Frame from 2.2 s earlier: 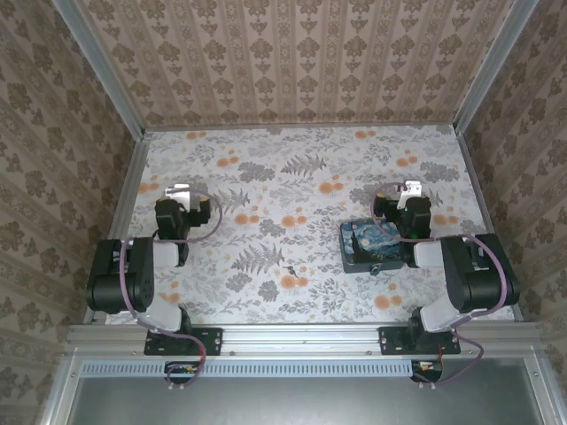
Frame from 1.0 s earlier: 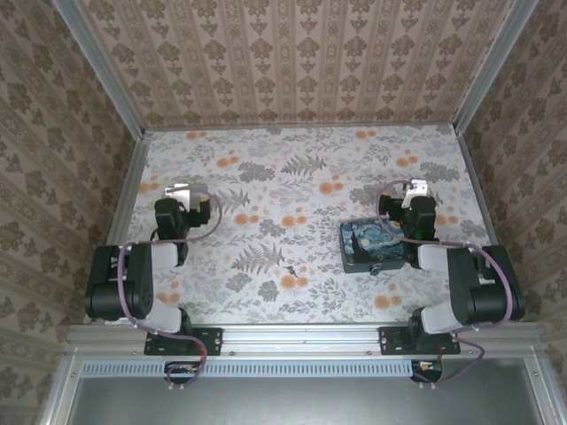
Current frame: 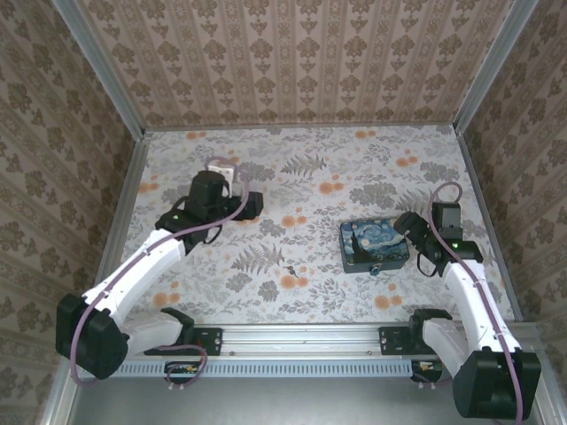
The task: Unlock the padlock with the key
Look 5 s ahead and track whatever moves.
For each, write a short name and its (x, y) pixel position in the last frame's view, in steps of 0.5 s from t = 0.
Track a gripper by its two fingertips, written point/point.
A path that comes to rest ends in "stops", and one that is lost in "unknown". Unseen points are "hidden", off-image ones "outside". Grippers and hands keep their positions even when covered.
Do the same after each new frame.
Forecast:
blue Starry Night tin box: (374, 244) (360, 240) (344, 236) (333, 231) (319, 222) (312, 216) stops
small blue padlock: (375, 270) (361, 266) (345, 261) (334, 256) (320, 247) (313, 240) (313, 240) hidden hidden hidden hidden
robot's left gripper: (226, 196)/(257, 198) (256, 219)/(286, 222) (287, 240)/(315, 242) (304, 229)/(330, 227) (287, 213)/(311, 207) (278, 208)/(302, 200) (247, 208)/(271, 200) (226, 227)/(250, 218) (219, 232)/(241, 219) stops
robot's right gripper: (403, 224)/(426, 243) (382, 239)/(398, 255) (364, 234)/(378, 248) (356, 234)/(367, 245) (334, 220)/(345, 230) (331, 210)/(347, 224) (320, 239)/(337, 242) (289, 272)/(303, 264) (287, 273)/(300, 264) (289, 271)/(298, 264) (290, 264)/(290, 264)

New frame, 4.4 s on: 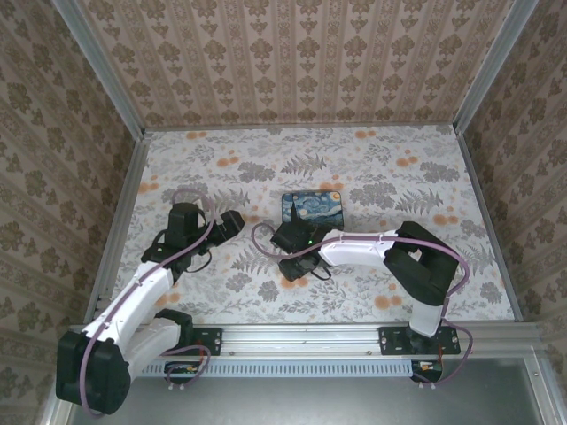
small metal key: hidden hidden hidden hidden hidden hidden hidden hidden (309, 258) (309, 249) (314, 241)
robot's left gripper: (217, 234)/(240, 220) (220, 233)/(242, 220) (233, 238)/(254, 225) (254, 248)/(277, 238) (255, 243)/(278, 233) (253, 240)/(276, 229) (252, 240)/(275, 228) (259, 244)/(282, 234) (287, 250)/(303, 239) (300, 249)/(310, 235) (295, 242)/(302, 233)
robot's right gripper: (288, 271)/(298, 264) (293, 265)/(293, 265) (298, 268)/(298, 268) (303, 268)/(307, 267) (300, 273)/(312, 268) (300, 275)/(309, 271) (301, 271)/(302, 270) (312, 261)/(313, 261) (311, 252)/(312, 252) (313, 245)/(314, 245) (317, 236)/(318, 236)

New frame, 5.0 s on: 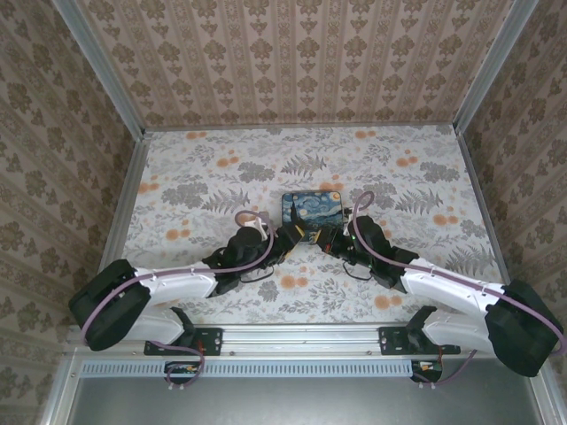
small metal key: (314, 241) (313, 239) (312, 238) (311, 236) (311, 236) (310, 236) (310, 235) (307, 233) (299, 225) stops
robot's left gripper: (295, 242)/(302, 233) (296, 243)/(304, 234) (293, 237)/(302, 230) (296, 239)/(304, 233) (301, 237)/(307, 233) (303, 236)/(308, 233) (304, 233)/(306, 232) (307, 230)/(307, 230) (292, 217)/(292, 217) (296, 226)/(296, 226) (299, 223)/(299, 223)
robot's right gripper: (317, 236)/(318, 236) (317, 234)/(318, 234) (317, 235)/(318, 235) (316, 232)/(317, 233) (315, 232)/(315, 233) (314, 231)/(314, 232) (314, 231)/(314, 232) (313, 226)/(321, 233) (323, 216)/(332, 222) (311, 218)/(316, 218) (304, 228)/(308, 227)

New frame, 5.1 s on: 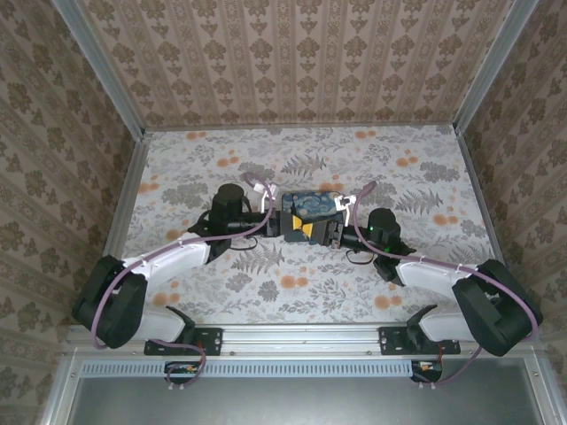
small metal key: (301, 228) (302, 228) (302, 228) (304, 228) (312, 229) (319, 229) (327, 229) (335, 226) (335, 215) (336, 207) (337, 205)
robot's left gripper: (300, 223)/(300, 223) (302, 222)/(302, 222) (302, 221)/(302, 221) (303, 222)/(303, 222) (303, 220)/(303, 220) (292, 220)/(302, 217) (281, 232)/(299, 228) (283, 244)/(308, 244) (297, 247)/(320, 249) (308, 238)/(330, 244) (303, 234)/(326, 243)
robot's right gripper: (303, 228)/(307, 227) (303, 228)/(306, 227) (304, 230)/(306, 229) (304, 228)/(306, 228) (306, 227)/(306, 227) (310, 226)/(310, 226) (334, 230)/(334, 230) (340, 227)/(340, 227) (339, 213)/(339, 213) (339, 208)/(340, 208) (338, 206)/(338, 206)

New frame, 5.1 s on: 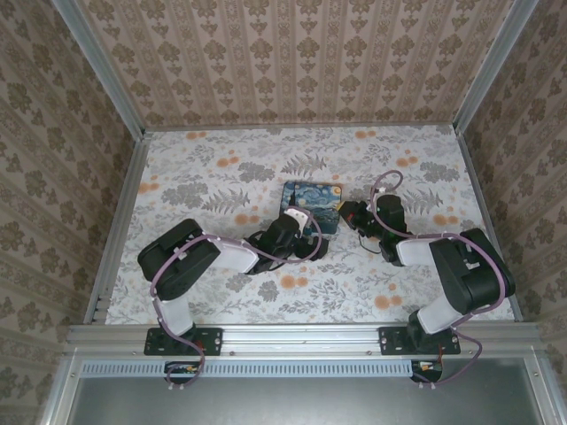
small blue padlock: (307, 232) (307, 228) (307, 224) (307, 221) (307, 220) hidden hidden hidden hidden hidden hidden
small metal key: (337, 205) (337, 205) (337, 205) (337, 205) (337, 205) (337, 205) (337, 205) (337, 205) (337, 205) (331, 215) (325, 234)
robot's left gripper: (300, 233)/(324, 242) (306, 228)/(329, 239) (311, 223)/(331, 229) (311, 225)/(329, 229) (311, 224)/(327, 227) (309, 223)/(324, 223) (310, 222)/(323, 221) (309, 223)/(315, 222) (309, 222)/(309, 222) (300, 224)/(301, 224) (295, 235)/(295, 235)
robot's right gripper: (338, 207)/(338, 207) (338, 207)/(338, 207) (338, 206)/(339, 206) (338, 206)/(338, 206) (338, 205)/(338, 206) (337, 205)/(337, 205) (337, 205)/(337, 205) (337, 205)/(337, 205) (337, 205)/(337, 206) (336, 206)/(336, 206) (328, 242)/(329, 242)

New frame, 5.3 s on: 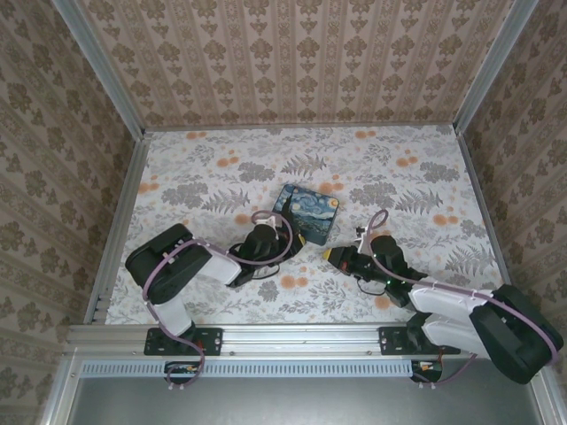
blue Starry Night tin box: (305, 214) (307, 217) (305, 214) (304, 210) (302, 206) (300, 204) stops
small blue padlock: hidden hidden (309, 236) (311, 231) (311, 228) stops
small metal key: (321, 253) (325, 237) (331, 236) (336, 243) (334, 243) (326, 240) (324, 238) stops
robot's left gripper: (301, 242)/(301, 241) (307, 247)/(307, 247) (312, 241)/(312, 241) (314, 236)/(315, 235) (314, 234)/(314, 234) stops
robot's right gripper: (325, 254)/(325, 254) (329, 238)/(329, 238) (335, 238)/(335, 238) (344, 244)/(344, 245) (332, 243)/(333, 243) (328, 238)/(328, 239) (326, 238)/(326, 239) stops

